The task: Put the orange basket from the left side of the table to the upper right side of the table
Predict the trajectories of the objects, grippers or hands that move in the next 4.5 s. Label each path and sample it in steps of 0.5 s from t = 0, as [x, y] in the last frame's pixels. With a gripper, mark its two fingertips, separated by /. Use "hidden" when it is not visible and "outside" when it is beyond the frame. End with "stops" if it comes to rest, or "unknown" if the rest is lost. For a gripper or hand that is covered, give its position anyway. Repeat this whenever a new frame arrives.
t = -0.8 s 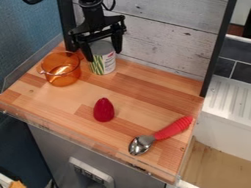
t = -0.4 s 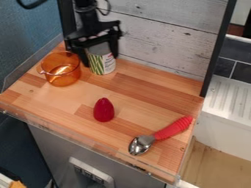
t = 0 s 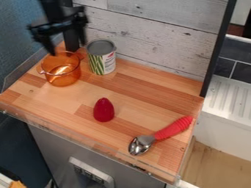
orange transparent pot: [61, 68] [61, 68] [61, 68] [62, 68] [63, 66] [63, 59] [96, 51] [135, 55] [153, 67] [164, 78]
black robot gripper: [54, 55]/[84, 45] [24, 52]/[52, 43] [26, 60]/[50, 54] [37, 70]/[53, 67] [43, 74]/[50, 71] [41, 67]/[48, 65] [73, 60]/[80, 58] [111, 64]/[118, 62] [130, 74]/[137, 72] [141, 82]/[148, 80]

